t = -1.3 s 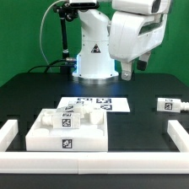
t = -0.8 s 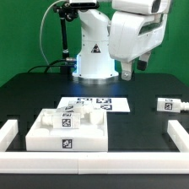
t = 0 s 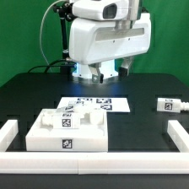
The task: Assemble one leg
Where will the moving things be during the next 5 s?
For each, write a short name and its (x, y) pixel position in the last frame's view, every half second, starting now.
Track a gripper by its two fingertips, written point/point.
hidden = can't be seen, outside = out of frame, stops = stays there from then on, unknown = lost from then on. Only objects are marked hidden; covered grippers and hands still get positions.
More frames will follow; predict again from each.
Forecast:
white square tabletop: (69, 130) (69, 130) (69, 130) (69, 130) (69, 130) (69, 130) (69, 130) (76, 129) (102, 133) (134, 138) (141, 140)
white threaded table leg: (62, 121) (62, 121) (62, 121) (62, 121) (62, 121) (62, 121) (62, 121) (65, 121) (89, 124) (120, 127) (126, 129)
white threaded table leg: (74, 112) (74, 112) (74, 112) (74, 112) (74, 112) (74, 112) (74, 112) (76, 111) (99, 114) (131, 117) (135, 119)
gripper: (100, 82)/(121, 77) (71, 91)/(96, 86) (51, 99)/(77, 93) (27, 110)/(57, 106) (26, 113)/(57, 109) (27, 129)/(57, 127) (28, 133)/(52, 131) (38, 132)/(41, 132) (62, 134)/(65, 134) (96, 137)/(99, 137) (98, 138)/(101, 138)

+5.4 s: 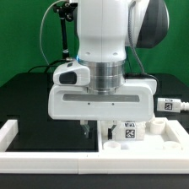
gripper: (95, 138)/(104, 138) (84, 138)/(115, 138) (92, 106)/(124, 106) (99, 105)/(130, 106) (119, 92)/(146, 97) (121, 93)/(148, 97) (132, 88)/(152, 96) (137, 88)/(156, 95) (144, 90)/(156, 99) (159, 90)/(171, 99) (159, 91)/(169, 101)

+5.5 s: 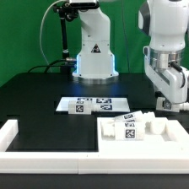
white threaded table leg: (172, 105) (168, 106) (167, 106) (161, 107) (149, 107) (147, 106) (145, 106) stops
gripper: (159, 98)/(167, 107) (160, 100)/(165, 105) (155, 104)/(164, 108) (151, 105)/(161, 108) (141, 110)/(154, 111) (140, 110)/(153, 110) (140, 110)/(152, 109) (139, 110)/(151, 109) (141, 111)/(153, 109) (135, 109)/(158, 108) (135, 109)/(159, 107)

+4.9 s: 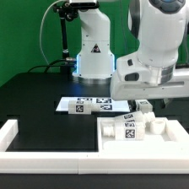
white threaded table leg: (144, 106) (144, 106) (144, 106) (144, 106) (144, 106) (144, 103) (145, 89) (151, 83) (154, 87) (160, 83) (161, 94)
gripper: (136, 109)/(160, 107) (134, 108)/(158, 107) (137, 108)/(161, 109) (135, 107)/(160, 108) (138, 108)/(154, 109) (140, 104)/(151, 104) (141, 89)/(153, 89) (146, 81)/(159, 80) (149, 80)/(162, 79) (153, 70)/(168, 68) (156, 76)/(170, 76)

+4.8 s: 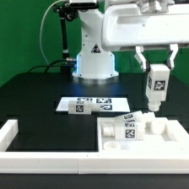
white threaded table leg: (157, 86) (167, 106) (164, 110) (175, 120) (177, 125) (175, 128) (173, 128) stops
gripper: (151, 70)/(165, 69) (162, 87)/(177, 87) (157, 92)/(172, 92) (169, 103)/(184, 103) (170, 108)/(184, 108) (169, 112)/(183, 111) (163, 112)/(187, 112) (158, 113)/outside (161, 114)/outside (157, 119)/outside (165, 118)/(184, 117)

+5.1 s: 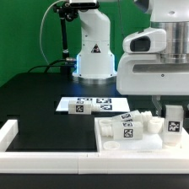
gripper: (166, 117)/(183, 117) (167, 117)/(181, 120) (164, 116)/(179, 121) (161, 120)/outside (157, 123)/outside (165, 122)/(183, 121) (165, 120)/(182, 122) (166, 121)/(176, 126) (163, 118)/outside (159, 121)/outside (164, 124)/outside

